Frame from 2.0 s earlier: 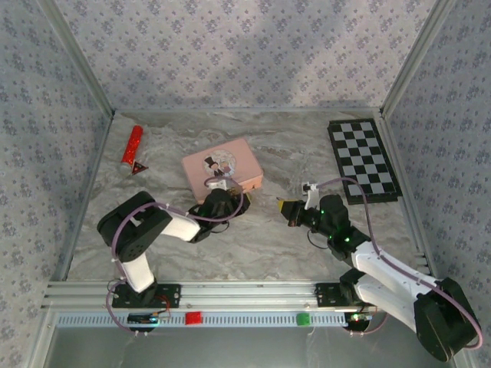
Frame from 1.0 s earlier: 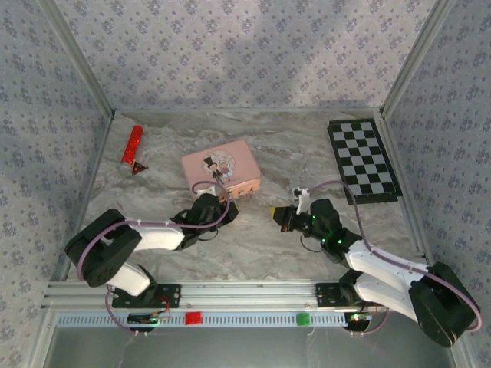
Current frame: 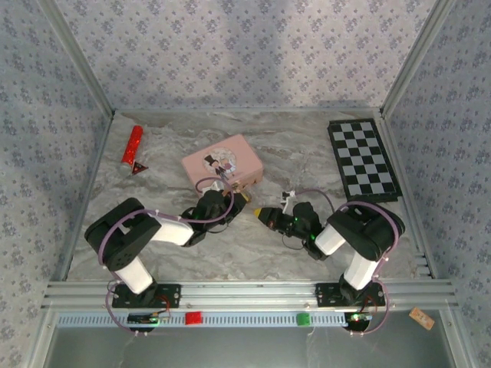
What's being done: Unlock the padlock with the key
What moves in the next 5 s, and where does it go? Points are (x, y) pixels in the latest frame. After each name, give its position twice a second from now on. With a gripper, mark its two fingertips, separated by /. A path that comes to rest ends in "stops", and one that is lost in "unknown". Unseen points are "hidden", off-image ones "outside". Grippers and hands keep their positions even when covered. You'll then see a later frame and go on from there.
pink box with cartoon lid: (222, 166) (222, 165) (220, 162) (222, 158) (223, 155) stops
brass padlock: (244, 195) (243, 192) (244, 188) (246, 184) (247, 181) stops
small silver key: (251, 202) (251, 199) (252, 193) (253, 189) (255, 186) stops
robot's left gripper: (245, 200)/(246, 199) (245, 197)/(246, 196) (246, 191)/(247, 190) (248, 185)/(249, 183) stops
robot's right gripper: (256, 212)/(256, 212) (260, 201)/(260, 201) (260, 195)/(260, 195) (257, 191)/(257, 191) (259, 189)/(259, 189) stops

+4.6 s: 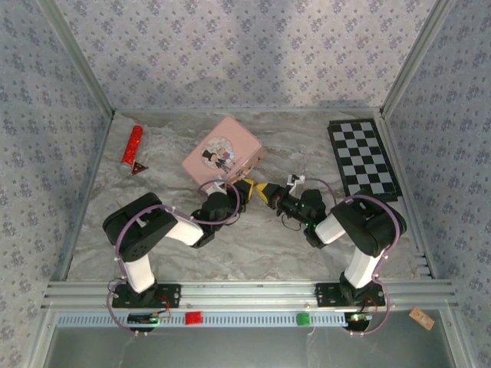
pink box with cartoon lid: (224, 154) (224, 154) (225, 154) (225, 154) (225, 154) (226, 155) (227, 156) (230, 159) (233, 162) stops
brass padlock: (248, 179) (248, 180) (248, 180) (248, 180) (248, 180) (249, 181) (249, 182) (247, 187) (245, 191) (245, 194) (244, 195)
robot's left gripper: (252, 183)/(252, 182) (252, 184)/(252, 182) (252, 184)/(252, 182) (252, 183)/(252, 182) (252, 183)/(252, 182) (250, 181)/(250, 180) (253, 187)/(254, 185) (251, 195)/(252, 194) (244, 199)/(246, 199) stops
robot's right gripper: (259, 187)/(259, 187) (259, 188)/(259, 188) (260, 188)/(260, 188) (259, 186)/(259, 186) (258, 185)/(258, 185) (256, 183)/(256, 183) (263, 187)/(265, 193) (270, 198)/(273, 204) (264, 199)/(273, 203) (253, 213)/(260, 211) (258, 203)/(264, 201)

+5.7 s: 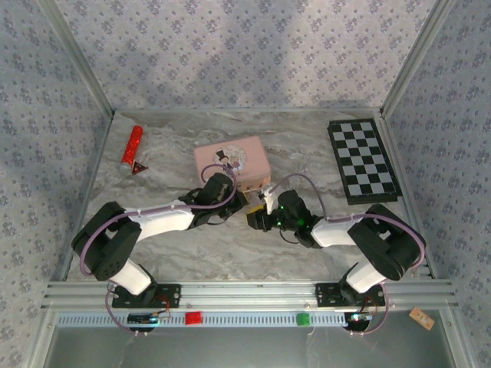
robot's left gripper: (244, 201)/(245, 200) (243, 203)/(244, 202) (242, 204)/(244, 203) (242, 204)/(243, 203) (242, 203)/(243, 202) (242, 202)/(243, 201) (241, 200)/(242, 199) (240, 202)/(242, 201) (241, 202)/(246, 198) (238, 200)/(247, 191) (220, 196)/(231, 188)

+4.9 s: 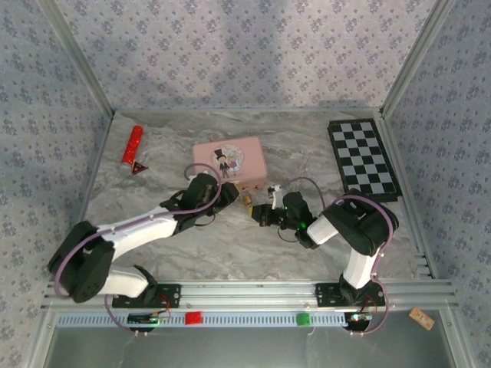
pink box with cartoon lid: (229, 166) (229, 166) (229, 166) (229, 166) (235, 166) (240, 168) stops
small silver key: (250, 207) (250, 208) (243, 211) (242, 212) stops
robot's left gripper: (225, 199)/(235, 191) (189, 197)/(202, 189) (176, 192)/(190, 185) (191, 177)/(204, 171) (201, 181)/(212, 176) (208, 185)/(219, 180) (211, 186)/(222, 180) (210, 186)/(221, 180) (210, 187)/(221, 181) (209, 189)/(220, 183) (208, 190)/(219, 184)
robot's right gripper: (250, 209)/(250, 209) (250, 211)/(250, 211) (250, 208)/(256, 209) (246, 191)/(254, 191) (247, 192)/(257, 192) (251, 191)/(259, 192) (250, 192)/(255, 193) (249, 189)/(252, 189) (248, 193)/(251, 194) (245, 192)/(248, 193) (246, 192)/(248, 192)

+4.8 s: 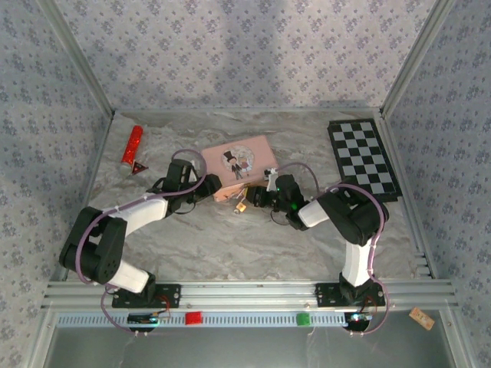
pink box with cartoon lid: (240, 168) (240, 168) (240, 168) (242, 168) (244, 168) (247, 168) (247, 168) (247, 168) (249, 157) (250, 147) (251, 139)
brass padlock: (242, 204) (246, 205) (249, 204) (251, 202) (254, 200) (259, 197) (268, 193) (278, 189) (288, 195) (297, 201) (304, 207)
small silver key: (236, 211) (242, 213) (245, 212) (247, 210) (249, 208) (253, 204) (261, 200) (270, 196) (281, 203) (291, 209) (299, 215)
robot's left gripper: (209, 190)/(220, 184) (207, 191)/(218, 185) (208, 192)/(219, 185) (212, 194)/(223, 187) (218, 195)/(229, 188) (220, 196)/(231, 189) (221, 195)/(232, 188) (221, 194)/(233, 187) (225, 184)/(236, 177) (230, 171)/(241, 165) (220, 154)/(233, 150)
robot's right gripper: (245, 192)/(247, 192) (249, 192)/(249, 192) (253, 191)/(253, 191) (256, 192)/(256, 192) (261, 188)/(262, 188) (266, 187)/(266, 187) (275, 180)/(275, 180) (286, 180)/(287, 180) (298, 178)/(298, 178) (310, 190)/(310, 190) (309, 194)/(309, 194)

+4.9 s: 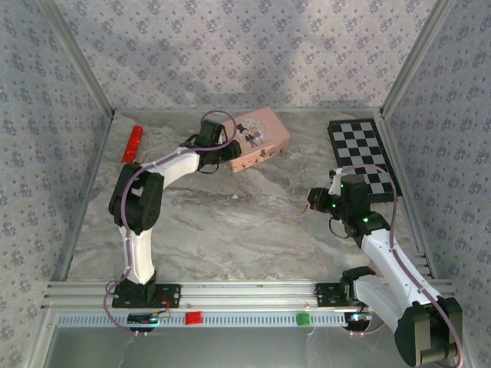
brass padlock: (305, 206) (297, 212) (281, 217) (274, 216) (275, 214) stops
small silver key: (300, 214) (295, 221) (282, 226) (275, 225) (277, 223) stops
robot's left gripper: (223, 155)/(236, 151) (196, 154)/(214, 151) (150, 201)/(168, 192) (149, 203)/(168, 194) (151, 204)/(170, 195) (150, 204)/(171, 194) (134, 186)/(160, 174) (121, 197)/(149, 186) (130, 187)/(158, 182) (138, 179)/(164, 176) (138, 179)/(164, 176)
robot's right gripper: (309, 193)/(309, 193) (300, 199)/(300, 199) (279, 205)/(280, 205) (274, 201)/(274, 201) (278, 201)/(279, 201) (282, 194)/(293, 194) (322, 168)/(348, 171) (346, 186)/(374, 195) (340, 183)/(367, 190) (327, 175)/(354, 176) (332, 175)/(359, 177)

